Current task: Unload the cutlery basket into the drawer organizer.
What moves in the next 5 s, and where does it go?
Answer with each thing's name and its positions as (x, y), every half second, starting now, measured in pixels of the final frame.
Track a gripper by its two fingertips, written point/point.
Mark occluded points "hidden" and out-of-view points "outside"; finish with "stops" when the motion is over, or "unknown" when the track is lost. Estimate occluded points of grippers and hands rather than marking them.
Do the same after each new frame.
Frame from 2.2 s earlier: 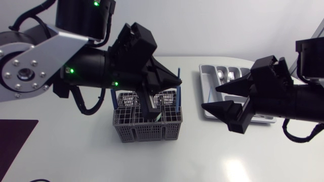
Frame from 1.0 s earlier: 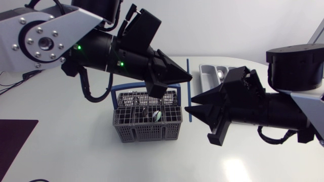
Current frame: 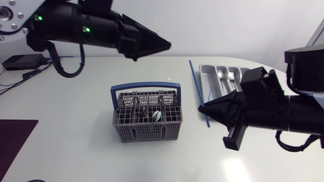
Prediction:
blue chopstick: (199, 94) (213, 90) (216, 89) (213, 91) (213, 99) stops
metal spoon: (146, 118) (146, 118) (146, 118) (146, 118) (146, 118) (146, 118) hidden hidden hidden hidden (139, 94)
robot's left gripper: (155, 46)/(170, 58) (130, 59)/(145, 78) (130, 93)/(144, 116) (130, 103)/(143, 127) (127, 101)/(142, 123) (126, 99)/(143, 119) (133, 108)/(144, 121) (138, 114)/(142, 118) (141, 114)/(142, 116) (137, 108)/(138, 110) (127, 96)/(128, 98)
robot's right gripper: (195, 109)/(195, 108) (216, 101)/(216, 101) (211, 95)/(212, 95) (207, 96)/(213, 96) (201, 88)/(219, 86) (204, 97)/(223, 94) (206, 97)/(224, 95) (207, 99)/(226, 96) (209, 100)/(228, 97) (209, 99)/(228, 96) (208, 85)/(229, 75)

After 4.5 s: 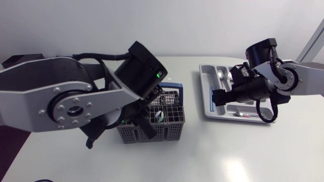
metal spoon: hidden (139, 94) (151, 94) (169, 95) (188, 96) (189, 96) (189, 96) (206, 99) (236, 106) (252, 110) (252, 110)
robot's left gripper: (137, 108)/(138, 110) (127, 96)/(128, 98) (132, 70)/(134, 71) (157, 83)/(158, 85) (167, 84)/(169, 85) (167, 85)/(169, 86) (167, 85)/(168, 87) (147, 62)/(168, 73) (125, 61)/(147, 75) (131, 90)/(147, 112) (137, 104)/(149, 131)
robot's right gripper: (209, 99)/(228, 96) (208, 85)/(229, 75) (199, 98)/(223, 76) (179, 99)/(200, 77) (172, 98)/(185, 84) (173, 92)/(178, 86) (177, 89)/(177, 89) (191, 92)/(191, 92) (232, 100)/(232, 100) (243, 107)/(243, 107) (248, 108)/(248, 108)

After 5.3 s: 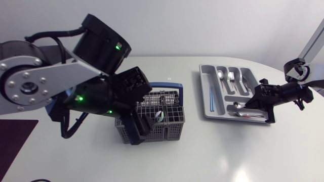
robot's left gripper: (139, 106)/(151, 132) (145, 111)/(156, 136) (145, 108)/(155, 132) (146, 104)/(157, 123) (148, 108)/(156, 124) (153, 112)/(156, 117) (151, 105)/(153, 108) (148, 107)/(151, 115) (149, 104)/(148, 125) (155, 110)/(147, 129) (154, 112)/(147, 125)
robot's right gripper: (242, 106)/(242, 106) (241, 110)/(241, 102) (242, 114)/(246, 93) (241, 123)/(246, 100) (240, 125)/(245, 102) (241, 126)/(246, 102) (240, 129)/(245, 105) (238, 134)/(243, 108) (238, 136)/(243, 110) (237, 136)/(242, 110) (233, 137)/(237, 110)

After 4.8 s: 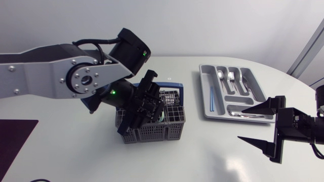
white plastic spoon: hidden hidden hidden (156, 113) (154, 108) (160, 92) (189, 90) (208, 90) (209, 90) (208, 90) (206, 90)
robot's left gripper: (155, 109)/(147, 125) (154, 113)/(150, 120) (152, 117)/(151, 117) (151, 108)/(150, 109) (147, 102)/(146, 103) (149, 88)/(149, 90) (178, 83)/(179, 84) (189, 85)/(190, 86) (189, 84)/(190, 84) (187, 86)/(188, 87) (187, 86)/(188, 87)
robot's right gripper: (234, 137)/(238, 110) (231, 138)/(235, 111) (231, 138)/(235, 111) (230, 139)/(233, 110) (226, 140)/(231, 110) (224, 131)/(235, 100) (211, 120)/(231, 91) (202, 104)/(225, 81) (197, 93)/(211, 80) (196, 88)/(203, 81) (197, 86)/(198, 85)

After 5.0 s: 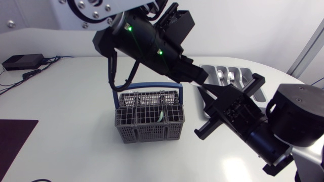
white plastic spoon: (206, 90) (205, 90) (222, 106) (240, 113) (248, 111) (247, 112) stops
robot's left gripper: (187, 86)/(188, 87) (179, 74)/(197, 83) (151, 49)/(164, 72) (156, 90)/(168, 113) (156, 104)/(171, 120) (158, 106)/(174, 119) (148, 111)/(164, 125) (148, 113)/(163, 127) (153, 116)/(161, 124) (157, 121)/(159, 122) (158, 116)/(160, 117)
robot's right gripper: (197, 86)/(198, 85) (197, 88)/(199, 86) (214, 104)/(216, 103) (235, 110)/(235, 109) (241, 111)/(241, 110) (242, 109)/(242, 107) (239, 115)/(239, 101) (237, 116)/(238, 98) stops

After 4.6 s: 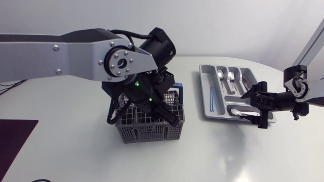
green plastic spoon: hidden hidden hidden (174, 108) (189, 111) (193, 118) (192, 117) (210, 112) (234, 104) (244, 105) (243, 111)
robot's left gripper: (157, 121)/(159, 122) (159, 113)/(160, 114) (157, 105)/(158, 106) (176, 104)/(178, 106) (184, 117)/(184, 118) (185, 119)/(185, 121) (185, 118)/(185, 120) (180, 94)/(182, 110) (135, 65)/(148, 78) (102, 82)/(116, 96) (96, 90)/(110, 105)
robot's right gripper: (238, 116)/(238, 97) (238, 117)/(238, 97) (237, 119)/(238, 99) (230, 122)/(229, 96) (205, 131)/(202, 104) (189, 123)/(189, 111) (187, 123)/(186, 118) (188, 123)/(188, 123) (229, 105)/(229, 105) (245, 102)/(245, 102) (247, 110)/(248, 107)

